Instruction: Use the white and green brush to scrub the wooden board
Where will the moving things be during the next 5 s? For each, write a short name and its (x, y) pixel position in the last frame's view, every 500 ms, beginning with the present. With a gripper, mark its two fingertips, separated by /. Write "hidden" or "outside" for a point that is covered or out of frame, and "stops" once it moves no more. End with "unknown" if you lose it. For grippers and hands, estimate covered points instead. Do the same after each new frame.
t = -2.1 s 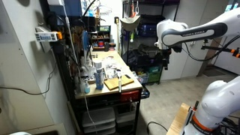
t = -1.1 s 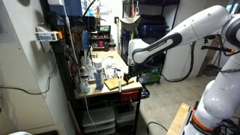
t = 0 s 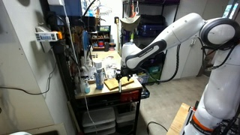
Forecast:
white and green brush: (120, 80) (120, 80) (120, 80) (121, 80) (123, 80) (125, 79) (129, 79) (132, 79) (131, 80) (130, 81) (128, 82)
gripper: (128, 80)/(119, 82) (125, 81)/(118, 83) (124, 82)/(118, 83) (122, 82)/(120, 82) (123, 82)/(120, 82) (131, 81)/(128, 81) (137, 82)/(135, 82) (136, 80)/(134, 81) (135, 81)/(133, 82) (133, 85)/(131, 86) (133, 82)/(131, 83)

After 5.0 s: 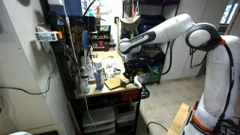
white and green brush: (128, 82) (132, 80) (132, 80) (126, 80) (122, 82) (124, 81) (126, 80) (128, 79) (124, 82) (127, 81) (132, 78)
gripper: (133, 82)/(131, 83) (137, 79)/(135, 80) (136, 79)/(134, 80) (132, 80)/(130, 81) (127, 82)/(125, 83) (132, 82)/(131, 83) (136, 78)/(134, 79) (132, 79)/(130, 80) (127, 81)/(126, 83) (133, 79)/(131, 81) (136, 74)/(135, 76)

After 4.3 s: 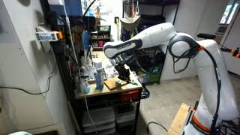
white and green brush: (125, 82) (132, 78) (132, 78) (130, 79) (127, 80) (129, 79) (132, 77) (132, 77) (129, 80) (127, 81) (126, 79)
gripper: (130, 81)/(129, 83) (136, 76)/(135, 77) (137, 74)/(136, 76) (135, 76)/(134, 78) (131, 78)/(131, 79) (133, 76)/(133, 77) (138, 74)/(137, 75) (137, 75)/(136, 77) (133, 78)/(133, 80) (131, 79)/(130, 80) (129, 77)/(127, 78)

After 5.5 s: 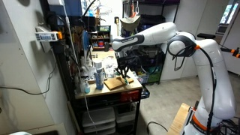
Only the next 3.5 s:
white and green brush: (125, 78) (125, 79) (125, 80) (125, 81) (127, 81) (130, 81) stops
gripper: (126, 77)/(124, 78) (124, 79)/(121, 79) (124, 80)/(120, 80) (125, 77)/(117, 76) (126, 73)/(117, 72) (129, 71)/(120, 71) (136, 66)/(128, 68) (140, 64)/(133, 67)

